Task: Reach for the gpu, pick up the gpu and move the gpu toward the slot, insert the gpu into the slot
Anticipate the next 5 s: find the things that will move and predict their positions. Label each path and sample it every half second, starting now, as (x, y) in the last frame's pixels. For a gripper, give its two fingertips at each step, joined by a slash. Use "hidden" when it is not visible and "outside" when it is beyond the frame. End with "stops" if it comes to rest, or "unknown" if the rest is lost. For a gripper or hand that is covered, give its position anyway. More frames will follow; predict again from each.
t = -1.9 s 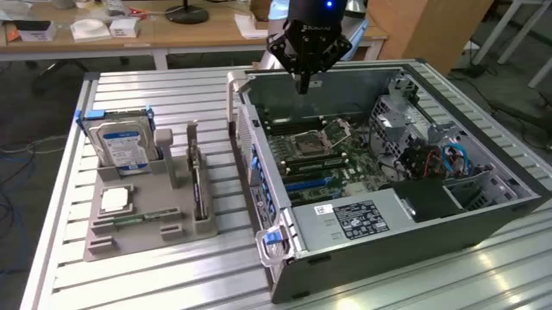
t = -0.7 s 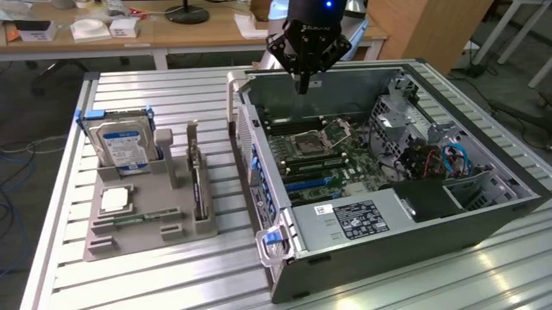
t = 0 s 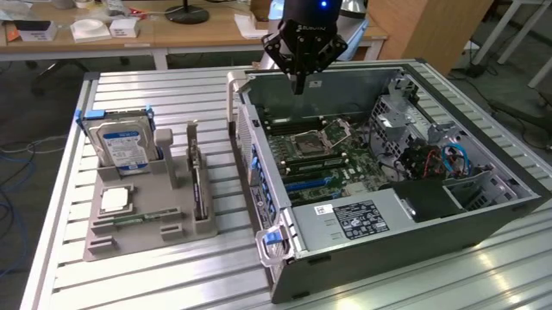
gripper: (297, 91)/(297, 91) (292, 91)/(292, 91) (288, 91)/(288, 91) (284, 92)/(284, 92) (279, 92)/(278, 92) (271, 93)/(271, 93) (260, 94)/(259, 94) (246, 95)/(246, 95) (233, 96)/(233, 96) (218, 97)/(218, 97) (205, 98)/(205, 98)

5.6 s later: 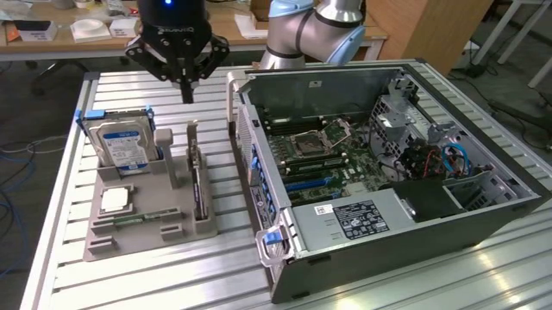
gripper: (188, 99)/(188, 99) (174, 101)/(173, 101) (170, 101)/(170, 101) (170, 101)/(170, 101) (170, 101)/(170, 101) (173, 101)/(167, 101) (180, 100)/(160, 101) (183, 101)/(156, 103) (183, 105)/(157, 108) (185, 116)/(158, 119) (186, 123)/(159, 126)

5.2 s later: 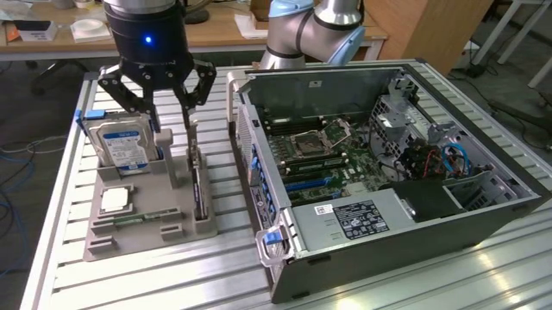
gripper: (186, 125)/(160, 128) (187, 131)/(161, 134) (191, 137)/(165, 140) (193, 141)/(167, 145) (194, 146)/(169, 149) (196, 149)/(172, 153) (199, 153)/(175, 157) (203, 157)/(180, 160) (204, 160)/(181, 164) (205, 164)/(182, 167) (205, 167)/(182, 171)

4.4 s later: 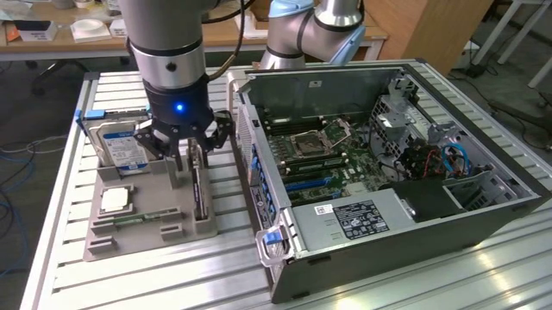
gripper: (205, 163)/(182, 167) (205, 166)/(182, 170) (205, 170)/(183, 174) (206, 173)/(184, 177) (206, 177)/(184, 180) (207, 180)/(185, 183) (207, 183)/(186, 186) stops

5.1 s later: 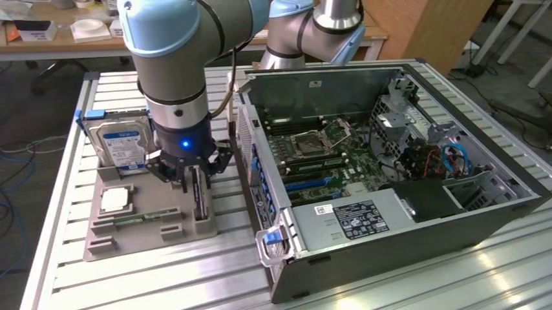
graphics card: (198, 181) (198, 181) (198, 181) (198, 181) (198, 181) (196, 176) (195, 171) (193, 164) (192, 157) (191, 148) (191, 139)
gripper: (207, 185)/(186, 188) (207, 185)/(186, 188) (203, 186)/(191, 188) (202, 186)/(192, 188) (202, 186)/(192, 188) (201, 184)/(192, 186) (200, 176)/(191, 178) (199, 168)/(189, 170) (198, 160)/(188, 162) (198, 154)/(187, 156) (197, 144)/(186, 146)

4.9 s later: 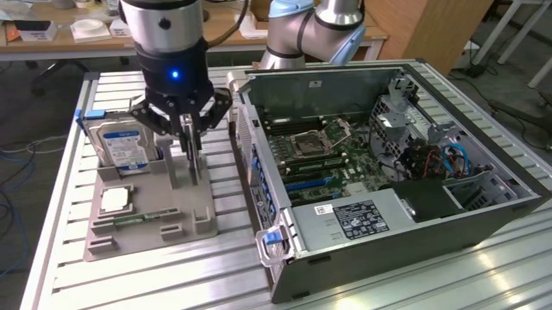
graphics card: (190, 141) (195, 131) (200, 122) (206, 112) (211, 102) (220, 98) (229, 95) (238, 93) (246, 92) (253, 92) (257, 92)
gripper: (197, 146)/(186, 148) (197, 136)/(185, 138) (197, 125)/(185, 126) (202, 112)/(190, 114) (214, 105)/(202, 106) (227, 100)/(215, 101) (235, 97)/(223, 98) (241, 94)/(230, 95) (247, 93)/(236, 94) (254, 94)/(243, 95) (261, 96)/(250, 97)

